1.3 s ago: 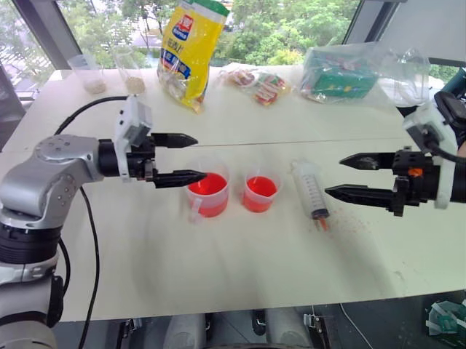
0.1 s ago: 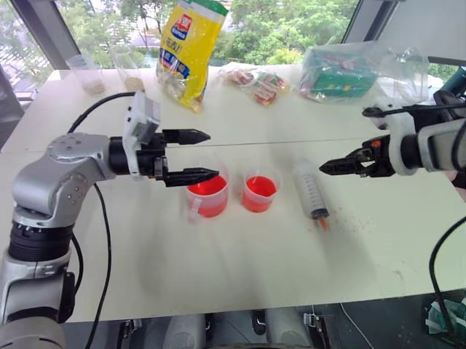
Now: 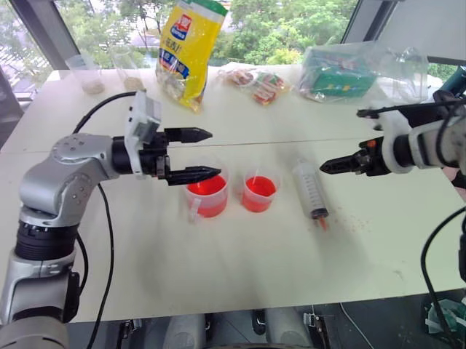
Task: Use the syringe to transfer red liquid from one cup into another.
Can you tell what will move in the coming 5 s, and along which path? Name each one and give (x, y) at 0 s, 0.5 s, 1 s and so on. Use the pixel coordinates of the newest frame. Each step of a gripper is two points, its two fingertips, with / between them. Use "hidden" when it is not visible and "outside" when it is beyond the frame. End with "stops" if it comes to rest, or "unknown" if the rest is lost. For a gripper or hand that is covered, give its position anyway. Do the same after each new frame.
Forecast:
clear plastic syringe: (312, 191) (310, 175) (307, 159) (288, 114) (211, 105) (203, 147) (200, 167) (200, 169) (201, 169) (202, 168) (202, 165)
left gripper: (213, 135)/(221, 171) (207, 129)/(217, 164) (202, 122)/(214, 156) (192, 111)/(205, 144) (149, 81)/(166, 112) (161, 86)/(177, 121) (176, 98)/(190, 133) (181, 111)/(194, 145) (187, 120)/(196, 145) (199, 127)/(203, 140) (206, 128)/(207, 132)
right gripper: (325, 164)/(319, 169) (315, 155)/(308, 159) (304, 146)/(298, 148) (277, 106)/(270, 108) (208, 93)/(193, 107) (200, 135)/(186, 150) (198, 154)/(185, 170) (199, 156)/(186, 172) (199, 156)/(186, 172) (200, 155)/(187, 171) (201, 152)/(187, 168)

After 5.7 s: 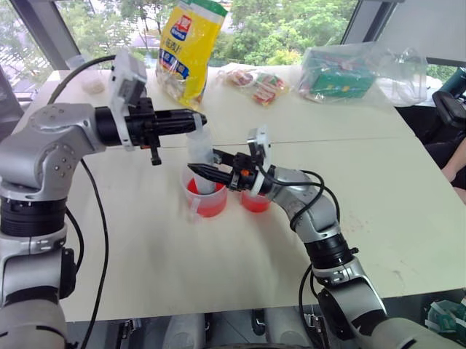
clear plastic syringe: (202, 160) (202, 158) (204, 143) (206, 125) (252, 115) (266, 135) (264, 140) (264, 142) stops
left gripper: (205, 117)/(207, 121) (205, 112)/(207, 116) (190, 114)/(198, 130) (171, 117)/(186, 148) (191, 98)/(205, 130) (223, 77)/(234, 111) (248, 66)/(259, 100) (266, 77)/(270, 104) (275, 95)/(276, 99) (273, 99)/(273, 103) (268, 98)/(271, 107)
right gripper: (200, 150)/(187, 165) (201, 149)/(188, 164) (203, 135)/(189, 150) (205, 118)/(190, 133) (252, 108)/(235, 123) (265, 127)/(248, 141) (263, 130)/(246, 145) stops

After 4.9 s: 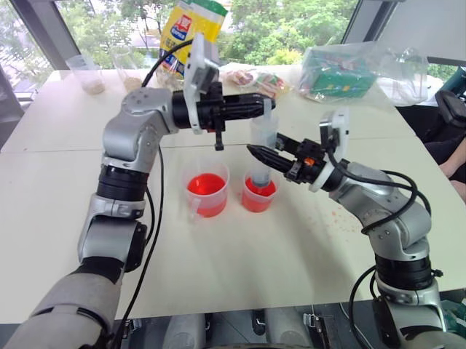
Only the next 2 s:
clear plastic syringe: (264, 145) (267, 142) (288, 126) (330, 172) (323, 198)
left gripper: (275, 102)/(275, 106) (244, 84)/(252, 112) (217, 95)/(227, 127) (213, 124)/(223, 156) (213, 133)/(224, 167)
right gripper: (264, 131)/(246, 145) (268, 128)/(251, 142) (288, 111)/(271, 123) (321, 161)/(313, 163) (312, 182)/(306, 185)

